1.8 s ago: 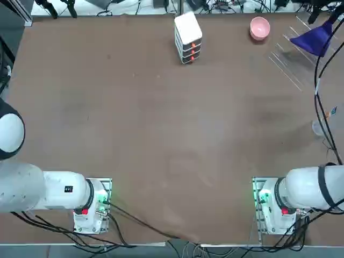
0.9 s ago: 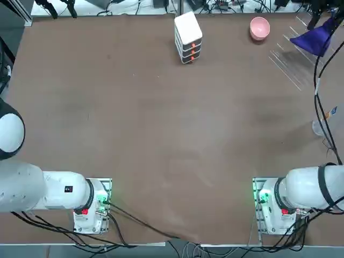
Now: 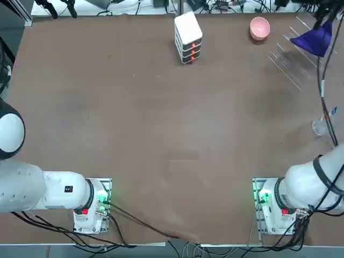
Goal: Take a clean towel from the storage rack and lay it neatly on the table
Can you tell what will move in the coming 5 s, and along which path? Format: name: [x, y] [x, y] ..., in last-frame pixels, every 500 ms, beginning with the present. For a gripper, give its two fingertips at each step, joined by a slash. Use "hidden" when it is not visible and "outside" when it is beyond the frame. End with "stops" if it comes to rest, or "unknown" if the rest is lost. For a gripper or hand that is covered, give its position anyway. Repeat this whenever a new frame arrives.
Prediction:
purple towel: [314, 40] [314, 40] [314, 40] [314, 40] [314, 40] [314, 39] [311, 35] [307, 29] [289, 33] [259, 46] [248, 59]
right gripper: [315, 28]/[327, 25] [319, 26]/[327, 25] [323, 24]/[328, 24] [325, 23]/[328, 24] [326, 23]/[328, 24] [325, 21]/[328, 22] [322, 13]/[325, 14] [315, 7]/[318, 8] [297, 8]/[300, 9] [268, 24]/[271, 25] [255, 37]/[258, 38]

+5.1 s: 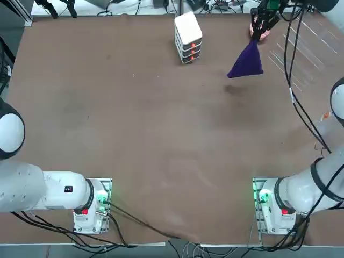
purple towel: [247, 62] [240, 68] [230, 78] [234, 79] [240, 78] [245, 78] [247, 79] stops
right gripper: [253, 40]/[256, 41] [244, 48]/[247, 49] [235, 61]/[238, 62] [243, 64]/[246, 65] [251, 65]/[254, 66] [257, 67]/[260, 68] [261, 66]/[266, 69] [263, 62]/[272, 67] [263, 64]/[272, 69] [263, 66]/[270, 69] [262, 66]/[269, 69]

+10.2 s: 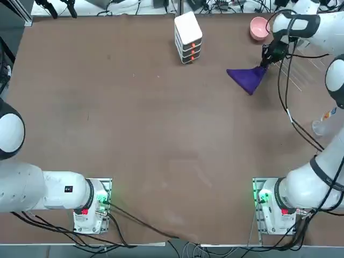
purple towel: [248, 78] [247, 79] [245, 80] [243, 83] [242, 86] stops
right gripper: [261, 67]/[264, 68] [255, 75]/[257, 76] [245, 90]/[248, 91] [242, 94]/[245, 95] [239, 88]/[247, 89] [236, 79]/[247, 80] [233, 73]/[243, 74] [229, 73]/[238, 74] stops

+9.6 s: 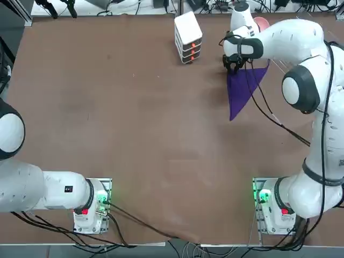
purple towel: [242, 88] [242, 88] [242, 88] [242, 88] [242, 88] [242, 88] [243, 88] [244, 89] [248, 92] [249, 93] [251, 95]
right gripper: [230, 75]/[234, 75] [230, 73]/[234, 73] [230, 72]/[234, 72] [230, 72]/[234, 72] [231, 71]/[234, 71] [238, 73]/[241, 73] [253, 80]/[256, 80] [261, 89]/[264, 89] [272, 95]/[276, 95] [275, 98]/[279, 97] [272, 96]/[283, 94]

